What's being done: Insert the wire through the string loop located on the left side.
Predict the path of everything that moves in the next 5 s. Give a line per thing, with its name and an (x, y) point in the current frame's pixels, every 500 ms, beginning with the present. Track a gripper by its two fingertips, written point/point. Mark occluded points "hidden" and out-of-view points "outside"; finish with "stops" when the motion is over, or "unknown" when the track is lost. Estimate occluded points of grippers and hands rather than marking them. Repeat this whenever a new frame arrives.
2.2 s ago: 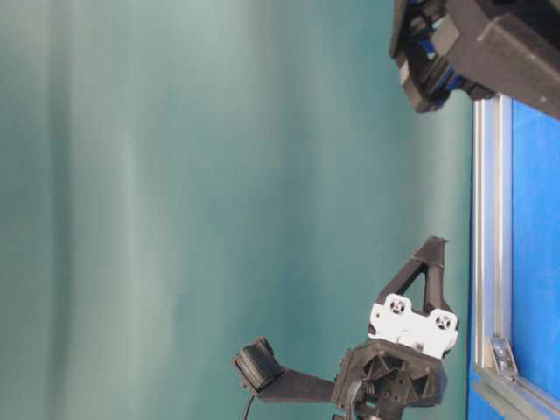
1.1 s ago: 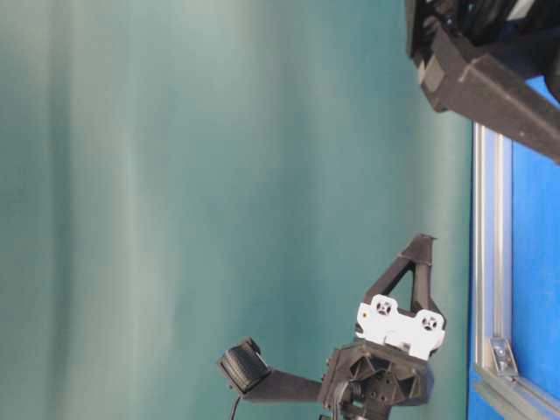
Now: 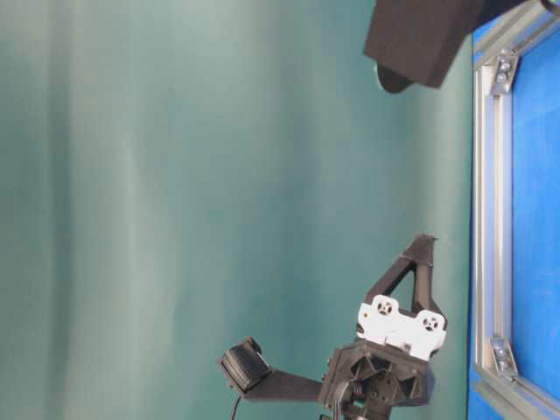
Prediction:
black wire with USB plug: hidden hidden hidden hidden hidden hidden hidden (557, 313) (555, 306) (552, 340) (556, 387)
right gripper: outside outside outside outside outside outside outside (558, 249)/(557, 253) (558, 247)/(554, 250) (556, 282)/(550, 286) outside

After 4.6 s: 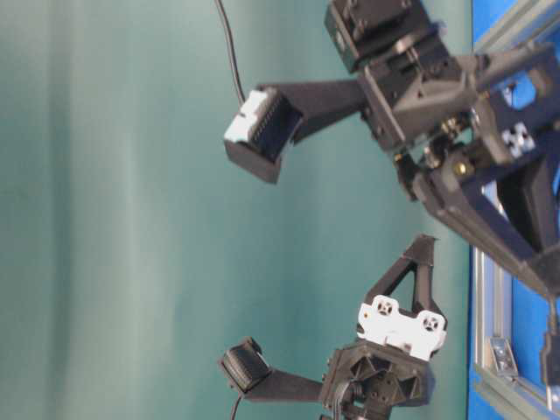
black wire with USB plug: (551, 352) (558, 399) (558, 399) (558, 399) (558, 399) (558, 399) hidden hidden hidden hidden hidden
left gripper: (431, 237)/(425, 235) (431, 237)/(425, 235) (431, 237)/(425, 235) (431, 237)/(425, 235) (431, 237)/(425, 235) (431, 237)/(425, 235) (431, 237)/(425, 235) (431, 238)/(426, 236) (443, 283)/(438, 281) (456, 377)/(450, 375) (461, 407)/(454, 405)

